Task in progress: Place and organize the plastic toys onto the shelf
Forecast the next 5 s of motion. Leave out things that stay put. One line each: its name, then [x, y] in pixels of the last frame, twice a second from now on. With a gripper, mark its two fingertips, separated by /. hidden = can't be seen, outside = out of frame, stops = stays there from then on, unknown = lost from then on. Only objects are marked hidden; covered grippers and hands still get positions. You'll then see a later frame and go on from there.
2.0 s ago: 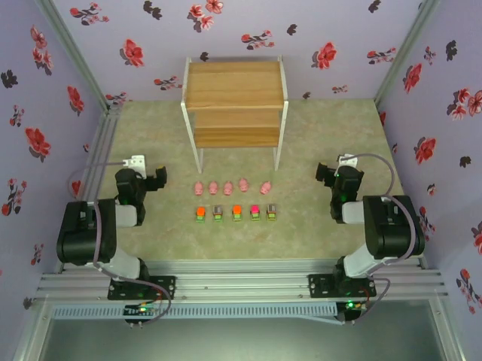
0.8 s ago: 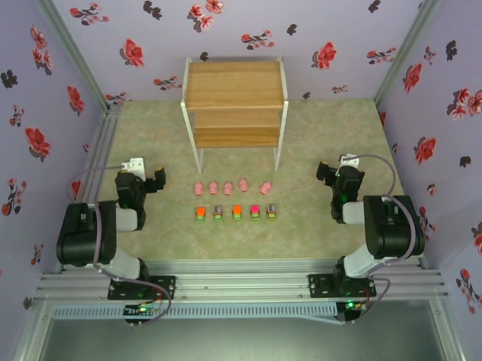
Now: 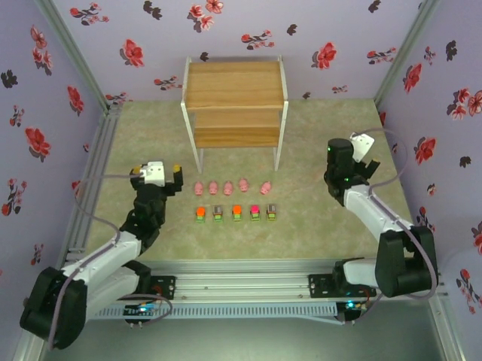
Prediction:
robot's left gripper: [144, 166]/[174, 165] [179, 169]/[208, 174] [182, 171]/[211, 176] stops
robot's right gripper: [346, 145]/[371, 160] [316, 165]/[345, 174] [285, 193]/[315, 194] [276, 208]/[299, 207] [268, 211]/[286, 211] [269, 211]/[282, 212] [268, 214]/[277, 214] [268, 215]/[275, 215] stops

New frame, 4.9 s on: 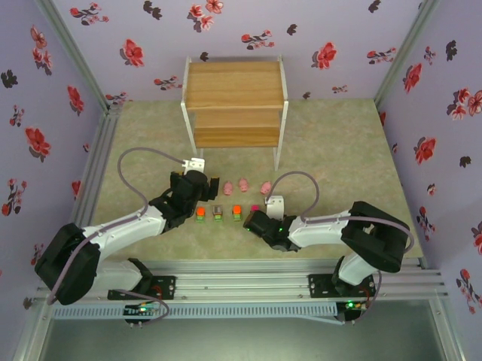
robot's left gripper: [184, 174]/[212, 177] [184, 173]/[212, 177] [185, 173]/[212, 176] [186, 173]/[213, 176] [191, 172]/[218, 177] [200, 173]/[226, 180] [203, 174]/[228, 182] stops
robot's right gripper: [270, 217]/[274, 217] [270, 215]/[274, 215] [271, 214]/[273, 214] [279, 210]/[279, 210] [274, 188]/[274, 188] [274, 166]/[274, 166] [271, 150]/[271, 150] [270, 141]/[270, 141] stops

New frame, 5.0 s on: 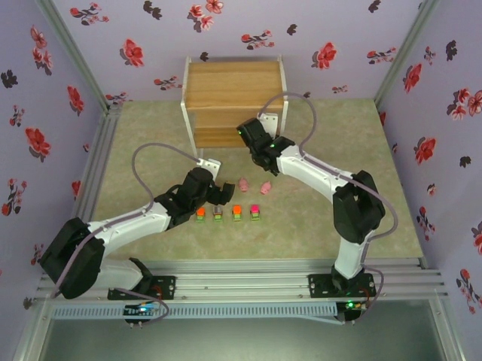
robot's right gripper: [269, 139]/[269, 139] [269, 137]/[270, 137] [268, 137]/[271, 137] [267, 138]/[272, 138] [265, 139]/[272, 140] [267, 136]/[275, 137] [268, 151]/[275, 152] [259, 184]/[267, 183] [258, 204]/[264, 203] [255, 214]/[264, 213] [253, 217]/[262, 216]

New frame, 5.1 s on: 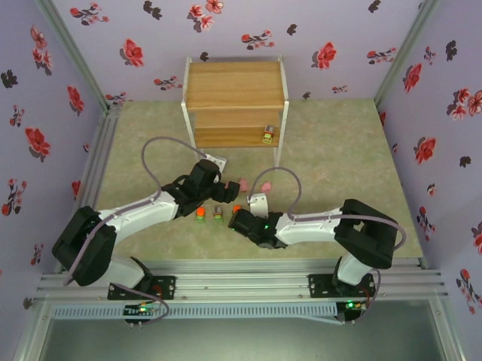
robot's right gripper: [254, 218]/[262, 217] [254, 215]/[261, 215] [254, 213]/[259, 213] [254, 213]/[257, 213] [255, 212]/[255, 212] [260, 208]/[260, 208] [261, 195]/[261, 195] [264, 174]/[264, 174] [262, 153]/[262, 153] [256, 144]/[256, 144] [253, 142]/[253, 142]

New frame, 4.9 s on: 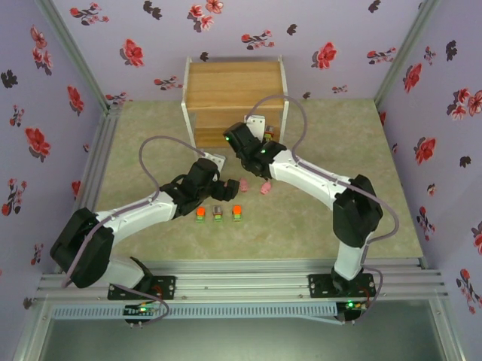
robot's left gripper: [212, 175]/[234, 183] [212, 175]/[234, 183] [212, 175]/[234, 183] [212, 175]/[234, 183] [212, 175]/[234, 183] [212, 175]/[234, 183] [212, 175]/[234, 183] [212, 175]/[234, 183] [211, 174]/[233, 181] [204, 173]/[227, 179] [196, 175]/[219, 179]
robot's right gripper: [253, 141]/[253, 141] [255, 140]/[255, 140] [256, 137]/[256, 137] [256, 136]/[256, 136] [257, 137]/[257, 137] [257, 137]/[260, 138] [256, 138]/[259, 138] [255, 139]/[259, 140] [256, 150]/[261, 150] [255, 169]/[262, 169] [247, 192]/[255, 192]

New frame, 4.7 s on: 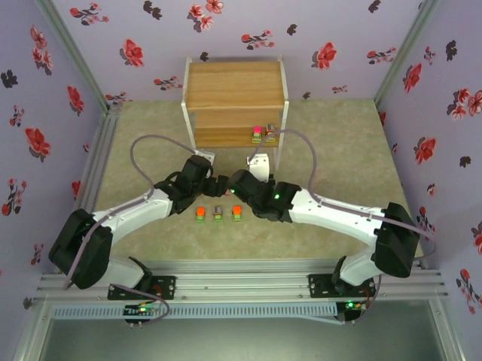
robot's right gripper: [252, 178]/[259, 177] [242, 201]/[250, 200] [237, 213]/[245, 212] [235, 217]/[242, 216] [237, 219]/[243, 219] [236, 217]/[242, 217] [237, 214]/[241, 214] [238, 214]/[239, 214] [242, 212]/[242, 212] [249, 202]/[249, 202] [261, 186]/[261, 186]

